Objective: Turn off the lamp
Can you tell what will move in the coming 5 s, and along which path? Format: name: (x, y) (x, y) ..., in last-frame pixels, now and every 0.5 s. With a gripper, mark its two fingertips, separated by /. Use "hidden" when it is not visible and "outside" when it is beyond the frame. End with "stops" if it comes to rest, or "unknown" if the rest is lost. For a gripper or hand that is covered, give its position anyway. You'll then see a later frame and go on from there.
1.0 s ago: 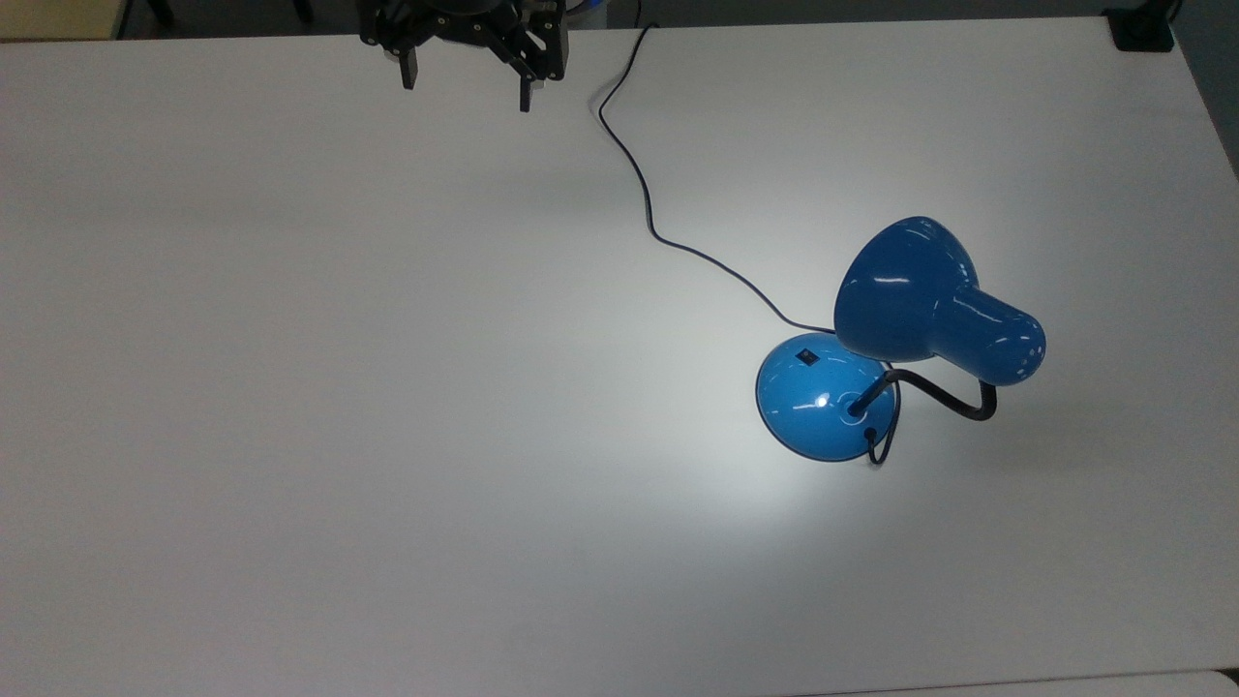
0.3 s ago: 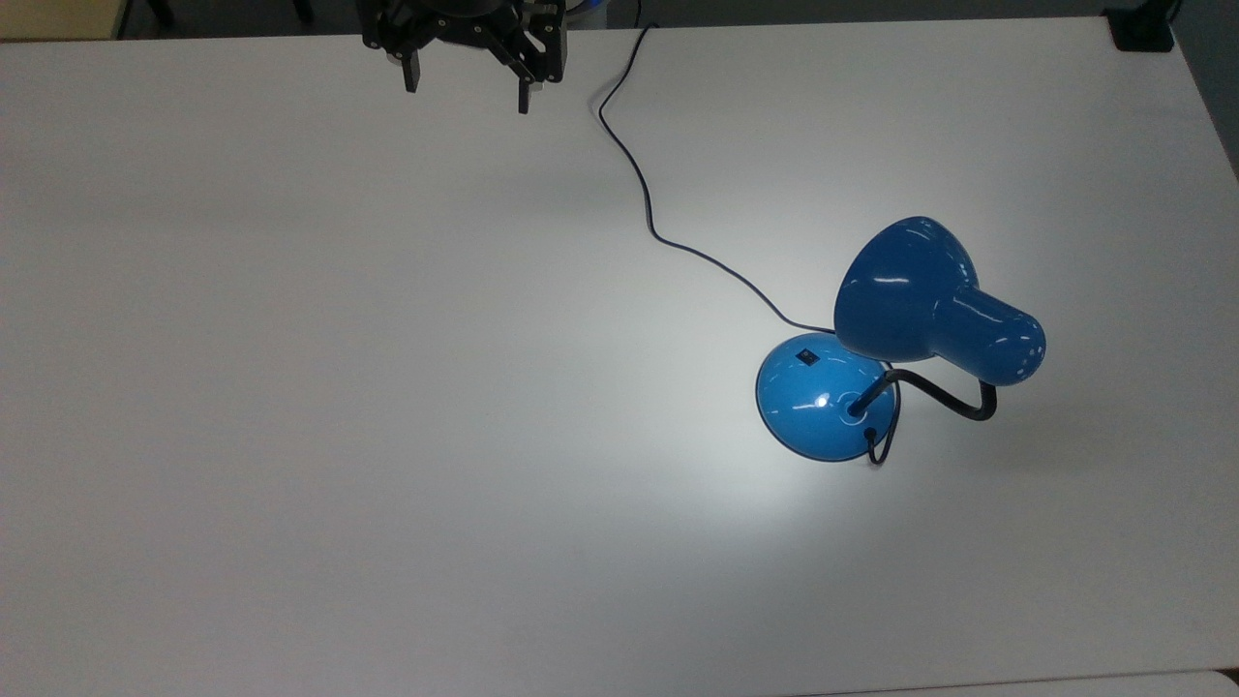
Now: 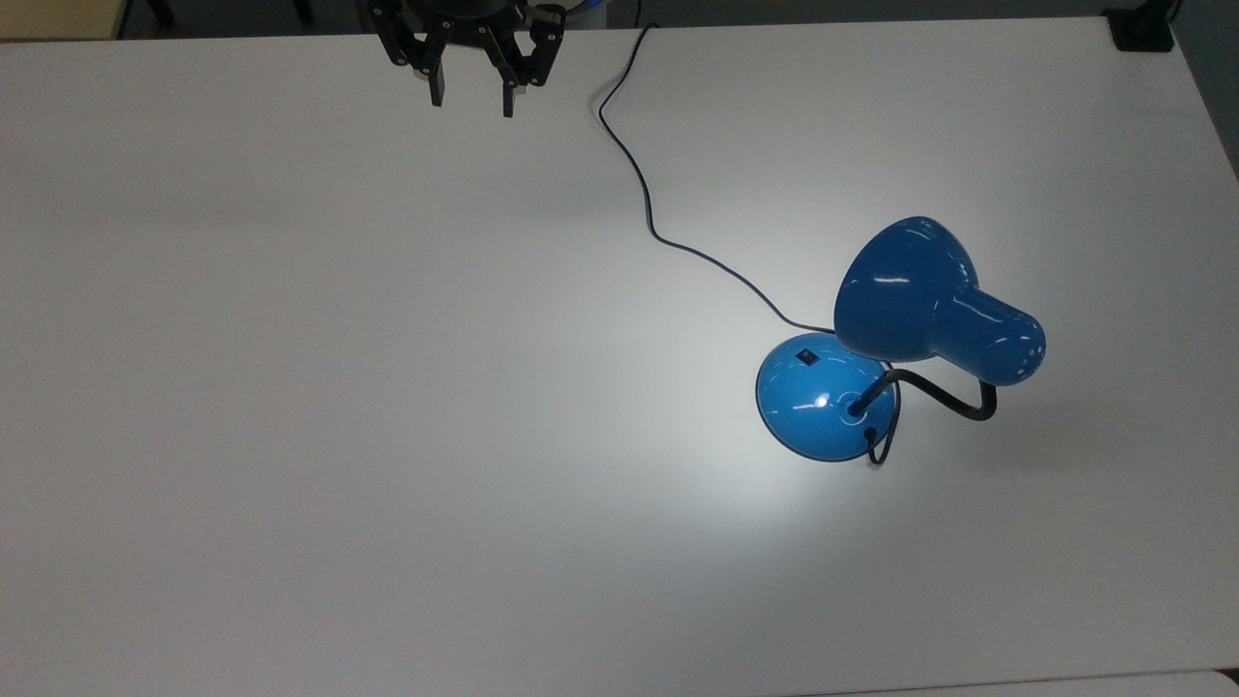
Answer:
gripper: (445, 99)/(511, 110) (483, 109)/(484, 109) (548, 147)/(549, 147) (693, 254)/(693, 254) (773, 313)/(773, 313) (789, 336)/(789, 335) (800, 345)/(800, 345) (802, 349)/(802, 348) (797, 346)/(798, 345) (679, 242)/(680, 241) (523, 109)/(524, 109)

